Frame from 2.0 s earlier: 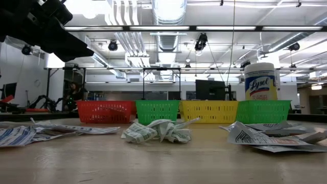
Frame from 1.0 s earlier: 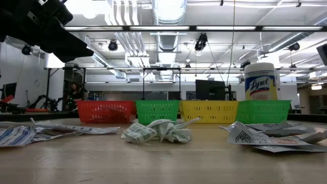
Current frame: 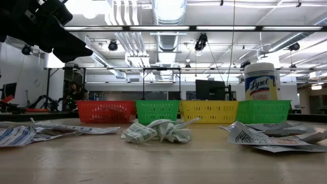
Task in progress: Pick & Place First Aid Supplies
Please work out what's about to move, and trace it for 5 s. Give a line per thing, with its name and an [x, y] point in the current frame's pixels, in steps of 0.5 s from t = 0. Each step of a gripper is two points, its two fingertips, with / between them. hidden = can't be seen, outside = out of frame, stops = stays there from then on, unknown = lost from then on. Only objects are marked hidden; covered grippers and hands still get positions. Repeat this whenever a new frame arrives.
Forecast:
small white first aid packet: hidden hidden hidden hidden [231, 49] [214, 37] [193, 22] [191, 22] stops
robot's left gripper: [91, 52]/[85, 46] [91, 52]/[85, 46] [91, 52]/[85, 45] [97, 35]/[91, 26] [112, 32]/[107, 22] [124, 30]/[119, 20] [146, 23]/[144, 14] [170, 23]/[172, 16] [180, 24]/[184, 18] [185, 26]/[189, 19] [189, 25]/[189, 24]
robot's right gripper: outside outside outside outside [245, 61]/[245, 61] [212, 39]/[212, 39] [195, 29]/[195, 29] stops

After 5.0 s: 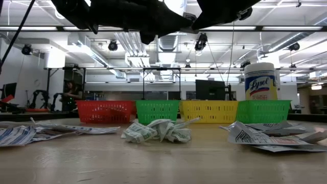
small white first aid packet: [190, 23] [188, 30] [157, 50] [139, 67] [125, 82] [112, 97] [114, 98] [115, 100] [115, 105] [114, 111] [114, 111]
robot's left gripper: [189, 25]/[189, 24] [189, 29]/[189, 29] [160, 51]/[160, 51] [118, 79]/[118, 79] [113, 85]/[113, 85] [112, 98]/[112, 98] [114, 100]/[114, 100] [113, 95]/[113, 94] [101, 83]/[103, 81] [109, 47]/[108, 41] [108, 19]/[103, 10]
robot's right gripper: [194, 28]/[194, 28] [195, 30]/[195, 30] [205, 40]/[205, 40] [221, 45]/[221, 45] [233, 49]/[233, 49] [238, 50]/[238, 49] [239, 49]/[239, 49] [239, 49]/[239, 49] [239, 49]/[239, 49] [250, 62]/[250, 62] [324, 78]/[324, 78]

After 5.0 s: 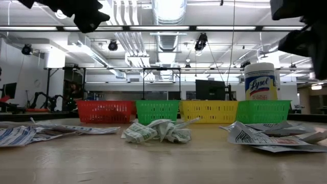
robot's left gripper: [108, 19]/[103, 10] [102, 28]/[96, 19] [101, 31]/[95, 22] [101, 32]/[95, 22] [100, 34]/[95, 25] [100, 35]/[94, 25] [100, 35]/[94, 25] [100, 35]/[94, 25] [103, 31]/[97, 21] [115, 31]/[110, 21] [124, 13]/[117, 1]
robot's right gripper: [324, 78]/[324, 78] outside outside outside outside outside outside outside outside outside outside

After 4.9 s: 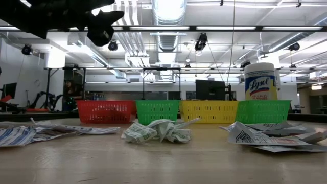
small white first aid packet: hidden hidden hidden hidden hidden hidden hidden hidden [157, 32] [130, 63] [113, 85]
robot's left gripper: [124, 14]/[116, 2] [125, 5]/outside outside outside outside outside outside outside [156, 41]/[156, 41] [125, 73]/[125, 73] [114, 88]/[114, 88]
robot's right gripper: outside outside outside outside outside outside outside outside [206, 37]/[201, 42] [222, 49]/[218, 52] [249, 43]/[244, 47]

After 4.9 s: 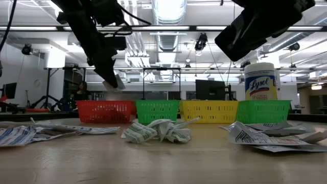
small white first aid packet: [114, 83] [110, 91] [112, 97] [109, 101] [108, 104] [109, 108] [109, 111] stops
robot's left gripper: [115, 87]/[115, 87] [110, 93]/[110, 93] [117, 99]/[117, 99] [114, 101]/[115, 100] [105, 102]/[110, 99] [98, 83]/[103, 79] [110, 43]/[110, 37] [102, 38]/[100, 33] [96, 39]/[93, 34] stops
robot's right gripper: [242, 43]/[237, 47] [280, 41]/[273, 46] [285, 39]/[278, 44] [285, 39]/[278, 44] [285, 38]/[278, 44] [285, 38]/[278, 43] [311, 70]/[305, 74] outside outside outside outside

